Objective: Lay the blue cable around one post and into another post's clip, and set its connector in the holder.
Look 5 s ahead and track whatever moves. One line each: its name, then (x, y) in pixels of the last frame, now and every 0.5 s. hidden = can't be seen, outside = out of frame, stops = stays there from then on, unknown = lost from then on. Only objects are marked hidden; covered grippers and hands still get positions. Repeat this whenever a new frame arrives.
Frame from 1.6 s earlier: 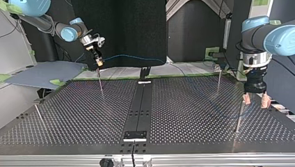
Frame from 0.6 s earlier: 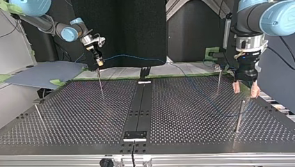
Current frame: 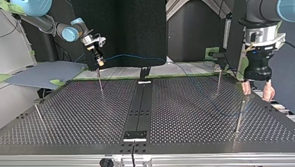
robot's left gripper: (256, 88) (256, 93) (260, 99) (251, 106) (262, 117) (256, 120) (247, 110) (247, 109) (254, 107) stops

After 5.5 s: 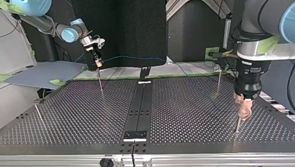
robot's left gripper: (243, 101) (212, 90) (189, 78) (176, 64) (164, 60) (139, 60) (114, 58) (108, 43) (104, 26) (103, 30) (116, 39)
robot's right gripper: (100, 63) (100, 63) (98, 64) (96, 64) stops

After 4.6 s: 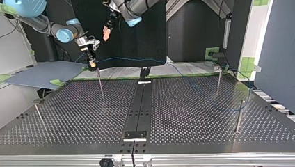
blue cable: (185, 78) (185, 78) (185, 78) (184, 78) (184, 78) (184, 78) (183, 78) (181, 78) (178, 78) (176, 78) (172, 79)
robot's left gripper: (107, 32) (117, 39) (120, 42) (123, 45) (121, 50) (125, 57) (124, 62) (121, 65) (121, 67) (121, 70) (123, 72)
robot's right gripper: (94, 64) (94, 64) (94, 64) (93, 63) (92, 63) (93, 63) (92, 63) (90, 65) (84, 67) (82, 70) (80, 72)

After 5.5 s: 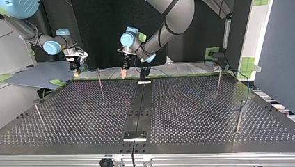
blue cable: (171, 80) (170, 80) (169, 82) (168, 84) (168, 84) (168, 84) (169, 84) (168, 85) (168, 85) (168, 84) (168, 82)
robot's left gripper: (124, 73) (124, 75) (125, 76) (128, 78) (128, 79) (129, 79) (131, 80) (131, 81) (132, 81) (130, 78) (130, 75)
robot's right gripper: (77, 73) (77, 73) (76, 74) (74, 76) (74, 76) (76, 76) (78, 75) (76, 79) stops

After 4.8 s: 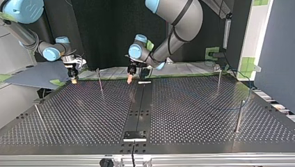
robot's left gripper: (130, 77) (129, 72) (125, 63) (125, 69) (117, 63) (112, 62) (113, 62) (114, 62) (114, 63) (113, 62) (116, 63)

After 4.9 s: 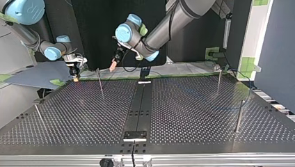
robot's left gripper: (114, 64) (123, 61) (135, 57) (147, 54) (163, 53) (187, 55) (212, 63) (235, 62) (240, 62) (239, 69) (238, 75)

